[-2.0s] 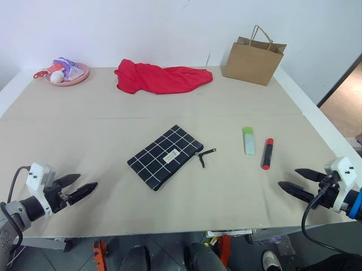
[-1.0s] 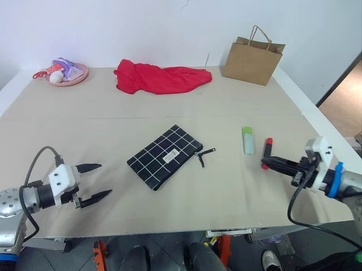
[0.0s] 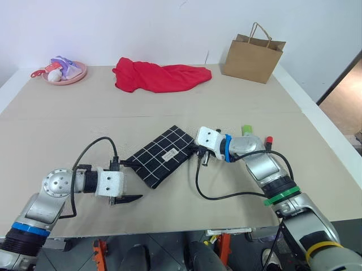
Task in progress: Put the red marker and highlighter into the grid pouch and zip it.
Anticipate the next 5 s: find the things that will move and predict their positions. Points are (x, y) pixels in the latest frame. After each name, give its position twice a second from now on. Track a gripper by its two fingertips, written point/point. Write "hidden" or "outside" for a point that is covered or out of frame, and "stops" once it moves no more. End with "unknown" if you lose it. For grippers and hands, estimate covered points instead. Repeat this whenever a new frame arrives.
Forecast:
black grid pouch: (163, 156) (163, 157) (163, 157) (161, 152) (158, 147) (160, 139) (161, 140) (162, 142) (169, 144) (167, 141) (174, 145)
left gripper: (143, 165)/(143, 196) (156, 158)/(159, 182) (161, 154)/(164, 175) (161, 160)/(164, 167) (156, 157)/(158, 160) (155, 143)/(157, 146) (156, 146)/(158, 149) (158, 147)/(159, 150) (159, 146)/(160, 149) (157, 147)/(158, 150) (159, 148)/(161, 152)
right gripper: (182, 148)/(182, 151) (180, 150)/(181, 153) (180, 150)/(181, 153) (179, 148)/(180, 152) (190, 136)/(185, 145) (202, 133)/(193, 145) (188, 133)/(187, 137) (175, 147)/(174, 150) (152, 159)/(150, 161) (196, 141)/(192, 158) (270, 151)/(256, 158)

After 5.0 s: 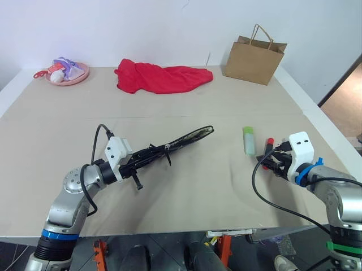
red and black marker: (268, 154) (266, 153) (259, 152) (250, 140) (233, 123) (218, 144) (222, 144) hidden (178, 146) (186, 143) (185, 142)
green highlighter: (248, 141) (246, 141) (241, 141) (237, 141) (239, 141) (239, 141) (239, 141) (239, 141) (239, 141) (238, 141) (236, 137)
left gripper: (159, 148)/(161, 152) (161, 149)/(163, 152) (160, 148)/(162, 151) (160, 148)/(161, 152) (159, 151)/(161, 154) (160, 155)/(162, 159) (160, 155)/(162, 159) (160, 157)/(161, 161) (160, 154)/(162, 158) (159, 152)/(161, 156) (157, 151)/(159, 155)
right gripper: (270, 151)/(256, 158) (276, 146)/(262, 147) (264, 150)/(255, 153) (254, 140)/(247, 145) (237, 122)/(233, 129) (220, 141)/(219, 150) (216, 142)/(216, 151) (174, 152)/(175, 157) (193, 127)/(192, 152) (230, 116)/(219, 138) (246, 132)/(230, 142)

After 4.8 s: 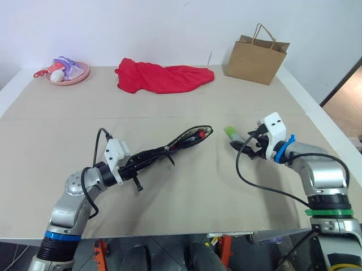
black grid pouch: (173, 146) (173, 146) (173, 147) (172, 148) (173, 148) (173, 151) (173, 154) (174, 152) (175, 151) (175, 150) (175, 148)
green highlighter: (238, 140) (233, 132) (228, 127) (221, 142) (219, 147) (213, 148) (195, 154) (186, 151) (181, 149) (180, 150) hidden
left gripper: (157, 151)/(159, 155) (157, 151)/(159, 155) (157, 153)/(159, 157) (158, 154)/(159, 158) (158, 154)/(160, 158) (159, 157)/(161, 161) (161, 159)/(163, 163) (161, 158)/(163, 162) (161, 158)/(162, 162) (161, 156)/(163, 160) (162, 154)/(163, 158)
right gripper: (248, 133)/(230, 143) (243, 132)/(230, 140) (239, 130)/(230, 138) (232, 140)/(227, 152) (228, 144)/(225, 156) (222, 144)/(220, 156) (196, 149)/(196, 159) (203, 131)/(202, 153) (202, 140)/(199, 166) (185, 163)/(178, 184) (169, 157)/(163, 169)

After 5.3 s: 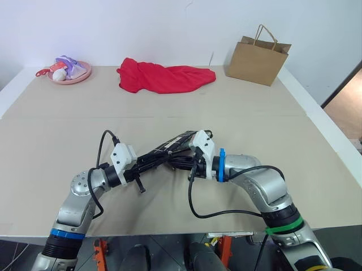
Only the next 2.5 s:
black grid pouch: (174, 148) (175, 148) (175, 149) (181, 156) (189, 174) (189, 180)
left gripper: (162, 154)/(163, 158) (162, 156)/(163, 160) (162, 158)/(164, 161) (167, 161)/(168, 167) (164, 169)/(164, 184) (137, 174)/(140, 191)
right gripper: (169, 159)/(167, 162) (202, 148)/(200, 151) (216, 143)/(213, 149) (229, 146)/(222, 159) (259, 154)/(251, 167) (262, 153)/(253, 165)

